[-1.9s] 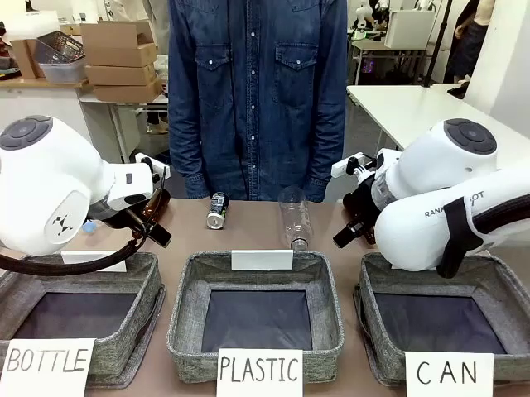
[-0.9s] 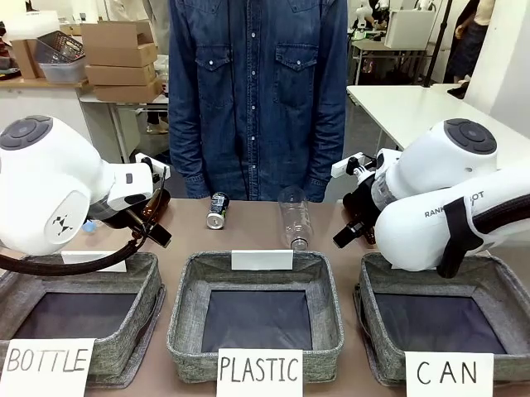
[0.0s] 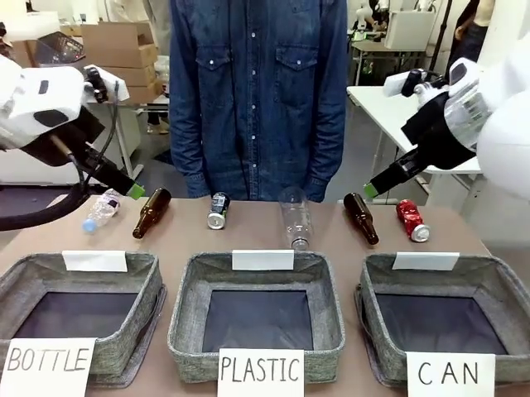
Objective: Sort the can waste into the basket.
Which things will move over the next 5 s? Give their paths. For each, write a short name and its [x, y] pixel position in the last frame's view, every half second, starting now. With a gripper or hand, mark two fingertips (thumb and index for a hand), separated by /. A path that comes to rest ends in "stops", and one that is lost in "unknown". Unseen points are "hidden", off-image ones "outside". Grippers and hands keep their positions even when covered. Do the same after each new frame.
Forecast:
small plastic bottle with blue cap: [103, 210] [103, 210] [103, 210] [103, 210] [103, 210] [116, 193] [213, 133] [240, 99] [248, 139] [258, 270] [250, 301]
hand on the left: outside outside outside [192, 178]/[182, 188] [133, 189]/[109, 194] [132, 188]/[100, 191] [209, 123]/[204, 139] [225, 97]/[237, 107] [234, 135]/[246, 150] [256, 242]/[252, 280] [256, 275]/[244, 296]
robot's left gripper: [135, 193]/[109, 170] [96, 178]/[96, 171] outside/[29, 138] outside/[27, 140] outside/[23, 139] stops
robot's right gripper: [399, 171]/[368, 188] [418, 165]/[401, 158] [479, 155]/[494, 106] [487, 157]/[501, 106] [487, 163]/[498, 113] [479, 183]/[446, 159] [490, 193]/[452, 172] [469, 201]/[431, 193] [437, 211]/[406, 206] [422, 220]/[392, 215] [414, 225]/[395, 222]

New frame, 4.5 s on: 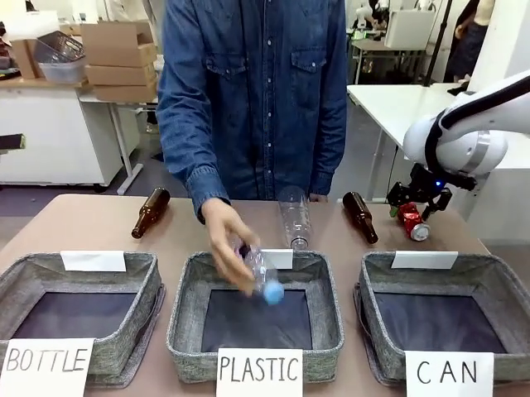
small plastic bottle with blue cap: [258, 270] [250, 301] [244, 319] stops
large clear plastic bottle: [296, 218] [296, 218] [296, 218] [296, 218] [296, 218] [296, 218] [296, 218] [296, 218] [296, 218] [262, 156] [236, 98]
crushed red can: [412, 220] [412, 220] [412, 220] [415, 218] [422, 210] [475, 204] [503, 225] [509, 243] [495, 270] [448, 312] [420, 324]
hand on the left: [256, 242]/[252, 280] [256, 275]/[244, 296] [248, 235]/[231, 247] [221, 212]/[211, 223] [201, 198]/[195, 209] [196, 199]/[191, 209] [203, 199]/[198, 210] [210, 199]/[204, 210] outside outside outside
hand on the right: [311, 200]/[316, 209] [310, 200]/[315, 208] [307, 201]/[313, 210] [294, 199]/[300, 208] [284, 198]/[291, 207] [283, 198]/[290, 208] [294, 196]/[301, 205] [294, 192]/[310, 205] [279, 194]/[309, 212] [264, 137]/[262, 168] [257, 82]/[222, 121]
robot's right gripper: [422, 220]/[392, 215] [414, 225]/[395, 222] [408, 225]/[405, 225] [410, 225]/[408, 225] [409, 225]/[409, 225] [449, 206]/[449, 206] [508, 269]/[508, 269] [511, 266]/[495, 269] [512, 259]/[492, 262] [520, 252]/[490, 257] [504, 244]/[479, 243]

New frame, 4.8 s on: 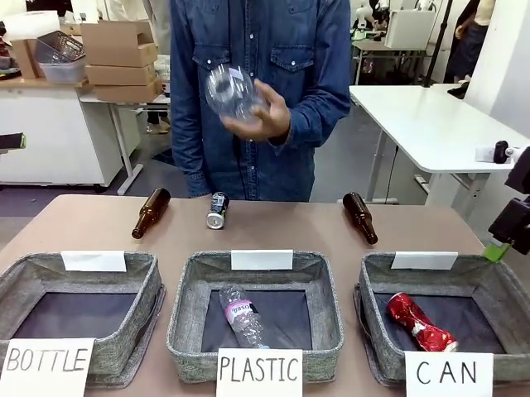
small plastic bottle with blue cap: [244, 319] [244, 319] [243, 319] [240, 320] [232, 321] stops
large clear plastic bottle: [236, 97] [237, 99] [242, 145] [256, 257] [260, 297] stops
hand on the left: outside outside outside [209, 198]/[203, 209] [207, 199]/[201, 209] [203, 199]/[197, 210] [199, 199]/[194, 210] [195, 199]/[190, 209] outside outside outside
hand on the right: [255, 81]/[222, 119] [259, 84]/[222, 124] [262, 130]/[237, 168] [264, 243]/[273, 273] [264, 250]/[280, 264] [286, 208]/[295, 216] [296, 200]/[302, 209] [291, 200]/[298, 209] [310, 206]/[323, 213] [333, 214]/[355, 217] [340, 211]/[363, 214]
robot's left gripper: outside/[24, 139] outside/[23, 139] outside/[24, 139] outside/[23, 139] outside/[23, 139] [23, 109]/[52, 144] [177, 179]/[162, 189] [180, 176]/[163, 187] [215, 191]/[185, 198] [230, 202]/[200, 207] [236, 211]/[206, 216]
robot's right gripper: [518, 252]/[488, 256] [496, 206]/[492, 186] [489, 174]/[503, 134] [495, 178]/[504, 141] stops

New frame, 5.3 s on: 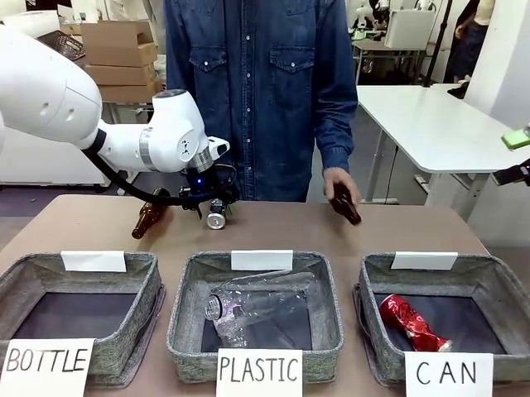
black soda can: [218, 211] [215, 210] [174, 187] [133, 165] [57, 160] [27, 147] hidden hidden hidden [23, 150] [82, 190]
brown glass bottle: [344, 202] [272, 94] [266, 74] [259, 55] [237, 40] [177, 55] [112, 239] [81, 313] [73, 315] [65, 318] [61, 318]
brown glass bottle: [152, 212] [152, 212] [152, 212] [152, 212] [152, 212] [152, 212] [152, 212] [152, 212] [152, 212] [152, 212] [167, 190]
hand on the left: outside outside outside [248, 51]/[241, 72] [250, 31]/[243, 45] [199, 47]/[176, 64] [131, 230]/[98, 250] [134, 272]/[106, 290] [183, 219]/[170, 232] [198, 200]/[192, 210] outside
hand on the right: [330, 198]/[355, 206] [279, 84]/[255, 104] [276, 69]/[249, 86] [273, 55]/[243, 68] [283, 127]/[262, 136] [308, 200]/[314, 208] [311, 198]/[316, 206] [306, 198]/[311, 206] [295, 200]/[301, 208] [290, 201]/[297, 210] outside
robot's left gripper: [231, 214]/[206, 218] [224, 219]/[209, 221] [215, 218]/[201, 219] [145, 171]/[133, 177] [65, 163]/[61, 175] [41, 153]/[40, 167] outside outside outside outside [89, 248]/[105, 255]
robot's right gripper: [495, 179]/[504, 143] [495, 179]/[504, 143] [495, 179]/[504, 143] [495, 180]/[504, 143] [495, 180]/[504, 143] [495, 180]/[504, 143] [495, 180]/[504, 144] [495, 180]/[504, 144] [495, 180]/[504, 144] outside outside

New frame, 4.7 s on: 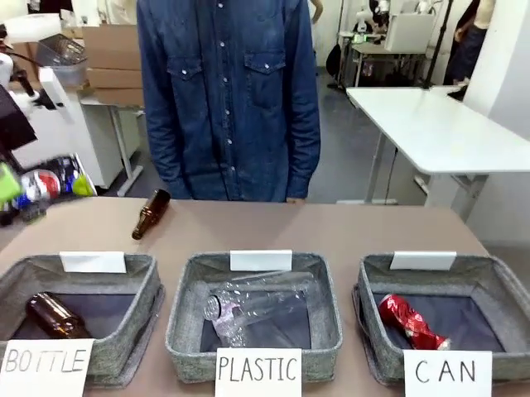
crushed red can: [415, 325] [415, 325] [415, 325] [415, 325] [415, 325] [415, 325] [415, 325] [415, 323] [418, 315] stops
black soda can: [46, 186] [106, 193] [167, 201] [228, 208] [288, 215] [351, 240] [415, 266] [463, 294] [448, 336] [446, 344] [446, 344]
brown glass bottle: [152, 212] [176, 176] [200, 140] [223, 104] [247, 68] [195, 137] [143, 205] [102, 267] [105, 300] [99, 308] [94, 309]
hand on the left: outside outside outside outside [262, 79]/[248, 86] [212, 140]/[190, 152] [162, 201]/[131, 219] [121, 254]/[87, 277] [117, 280]/[100, 300] [174, 175]/[163, 185] [194, 195]/[187, 205]
hand on the right: [287, 203]/[294, 211] outside outside outside outside outside outside [305, 202]/[311, 211] [305, 200]/[311, 209] [299, 203]/[305, 212] [289, 200]/[296, 209]
robot's left gripper: [7, 190]/[29, 208] [89, 248]/[105, 255] [89, 248]/[105, 255] [140, 260]/[149, 261] [277, 236]/[276, 231] [428, 307]/[419, 290] [454, 305]/[446, 288] [461, 310]/[448, 286] [458, 311]/[439, 274] [448, 309]/[430, 274] [401, 281]/[383, 260]

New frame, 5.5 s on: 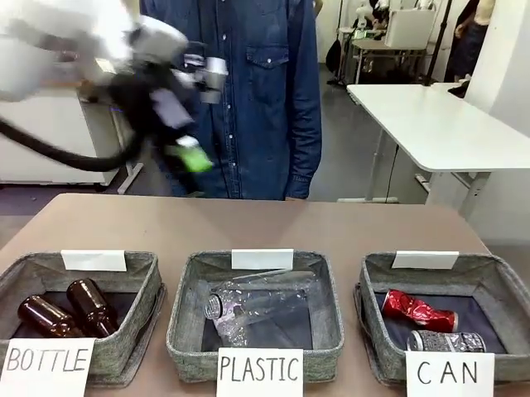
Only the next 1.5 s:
hand on the left: outside [196, 198]/[190, 208] [210, 199]/[205, 209] [211, 200]/[205, 210]
hand on the right: [286, 201]/[292, 210] [290, 199]/[296, 209] [300, 202]/[306, 211] [301, 203]/[306, 212]
robot's left gripper: [206, 175]/[204, 196] [51, 144]/[61, 190] [15, 101]/[42, 151] [15, 106]/[40, 155]
robot's right gripper: outside outside [432, 137]/[448, 89] [436, 133]/[456, 84]

